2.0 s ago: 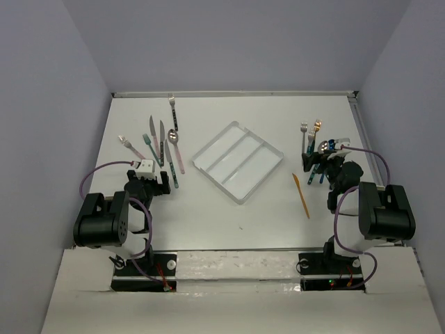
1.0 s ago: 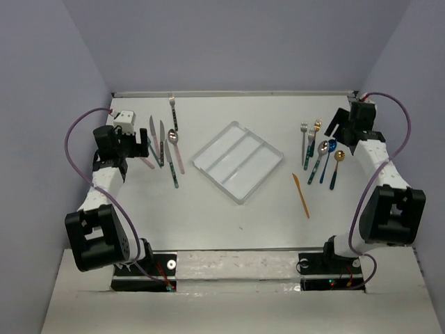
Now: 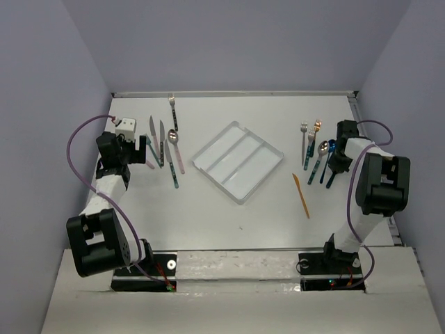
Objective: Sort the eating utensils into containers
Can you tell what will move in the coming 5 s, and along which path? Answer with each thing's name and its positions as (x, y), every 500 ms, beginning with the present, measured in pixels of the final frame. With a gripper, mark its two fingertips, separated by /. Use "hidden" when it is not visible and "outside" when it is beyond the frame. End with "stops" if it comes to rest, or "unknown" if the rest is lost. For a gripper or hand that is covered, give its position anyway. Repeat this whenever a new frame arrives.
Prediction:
gold spoon with dark green handle: (335, 169) (345, 161) (250, 125) (231, 135) (224, 143) (218, 149) stops
robot's right gripper: (336, 172)/(337, 172) (345, 161)/(345, 161) (249, 126)/(250, 126) (217, 134)/(217, 135) (216, 144)/(217, 144) (218, 143)/(221, 149) (232, 114)/(238, 116) (325, 161)/(329, 164) (328, 164)/(332, 166) (330, 159)/(333, 160) (335, 159)/(335, 159)

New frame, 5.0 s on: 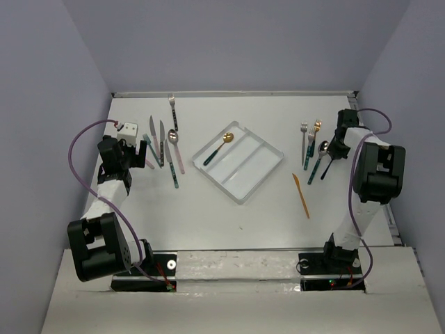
blue metallic spoon: (332, 159) (322, 144) (236, 133) (222, 136) (219, 140) (215, 145) stops
silver spoon with teal patterned handle: (318, 161) (318, 161) (318, 161) (318, 161) hidden (318, 161) (318, 161) (318, 161) (307, 147) (290, 121) (230, 121)
robot's right gripper: (335, 159)/(335, 159) (340, 125)/(340, 125) (236, 130)/(236, 130) (221, 134)/(221, 134) (221, 136)/(223, 140) (221, 124)/(225, 127) (328, 143)/(335, 147) (317, 162)/(324, 166) (323, 166)/(324, 166) (313, 128)/(314, 128) (221, 129)/(222, 129)

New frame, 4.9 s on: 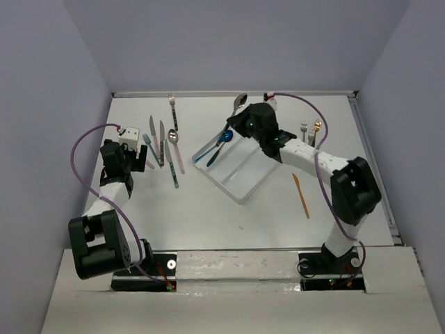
silver spoon with teal patterned handle: (232, 118) (223, 127) (218, 140) (217, 148) stops
orange plastic knife: (301, 196) (301, 196) (301, 196) (301, 196) (301, 196) (301, 196) (299, 196) (297, 162) (242, 139) (232, 145) (230, 152)
robot's left gripper: (115, 154)/(139, 158) (115, 155)/(139, 158) (115, 155)/(139, 158) (115, 155)/(139, 159) (115, 155)/(139, 159) (116, 155)/(139, 159) (116, 156)/(139, 160) (116, 156)/(139, 160) (118, 155)/(141, 159) (137, 150)/(158, 158) (136, 151)/(157, 159)
robot's right gripper: (230, 119)/(230, 120) (218, 128)/(218, 129) (218, 135)/(219, 136) (216, 130)/(223, 134) (292, 145)/(304, 147) (295, 193)/(306, 193) (299, 198)/(299, 198) (297, 166)/(297, 166) (238, 138)/(238, 138) (225, 147)/(225, 147) (227, 154)/(227, 154)

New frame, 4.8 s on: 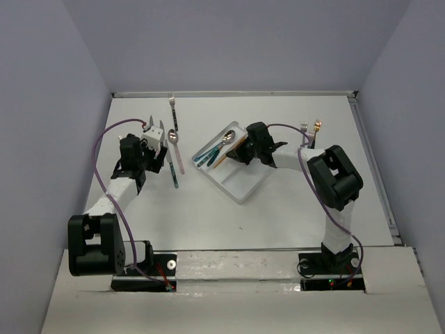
silver spoon with pink handle: (177, 150) (177, 150) (177, 150) (177, 150) (178, 150) (179, 150) (179, 125) (203, 130) (222, 141) (221, 145) (221, 148)
robot's left gripper: (135, 150)/(157, 159) (142, 149)/(163, 158) (163, 142)/(178, 149) (172, 150)/(183, 154) (177, 149)/(183, 150) (179, 149)/(181, 150) (178, 130)/(181, 131) (217, 129)/(219, 130) (224, 137)/(226, 139) (219, 137)/(225, 143) (206, 122)/(213, 127)
robot's right gripper: (227, 155)/(227, 155) (226, 156)/(227, 158) (228, 150)/(232, 153) (242, 132)/(246, 134) (246, 136)/(251, 139) (249, 133)/(253, 136) (251, 136)/(256, 138) (280, 136)/(285, 138) (290, 145)/(295, 147) (309, 141)/(315, 144) (315, 144)/(321, 146)

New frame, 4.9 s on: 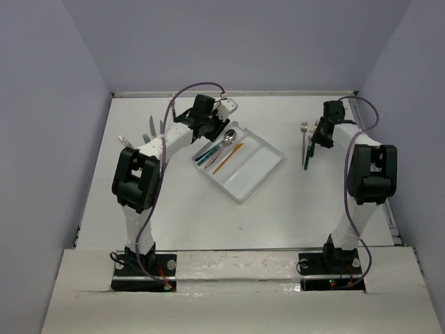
gold fork with dark green handle: (314, 138) (318, 138) (322, 138) (292, 154) (256, 166) (251, 166) stops
robot's left gripper: (212, 128)/(219, 135) (173, 120)/(181, 124) (165, 128)/(175, 133) (155, 131)/(168, 136) (156, 132)/(168, 137) (156, 132)/(168, 137) (155, 132)/(168, 137) (154, 136)/(167, 141) (126, 138)/(141, 141) (110, 141)/(133, 144) (107, 145)/(131, 147)
robot's right gripper: (316, 142)/(321, 144) (315, 145)/(320, 147) (322, 144)/(322, 144) (298, 142)/(298, 142) (251, 169)/(251, 169) (247, 167)/(247, 168) (245, 162)/(249, 165) (305, 129)/(312, 132) (304, 153)/(310, 155) (312, 152)/(317, 154) (318, 146)/(323, 147)

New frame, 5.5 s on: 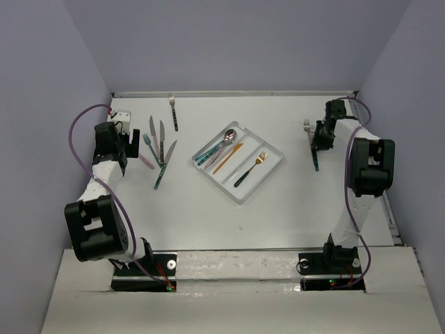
silver fork with teal patterned handle: (314, 148) (305, 143) (295, 136) (275, 137) (265, 153) (256, 168) (252, 173) stops
plain silver fork: (309, 140) (309, 140) (308, 141) (308, 141) (308, 141) (308, 141) (308, 141) (308, 141) (300, 136) (277, 144) (252, 161)
robot's right gripper: (313, 148)/(317, 149) (318, 148)/(321, 149) (324, 149)/(324, 149) (271, 140)/(271, 140) (255, 167)/(255, 167) (252, 165)/(256, 170) (294, 103)/(306, 107) (305, 138)/(317, 141) (309, 143)/(309, 143) (257, 138)/(257, 138) (249, 161)/(249, 161)

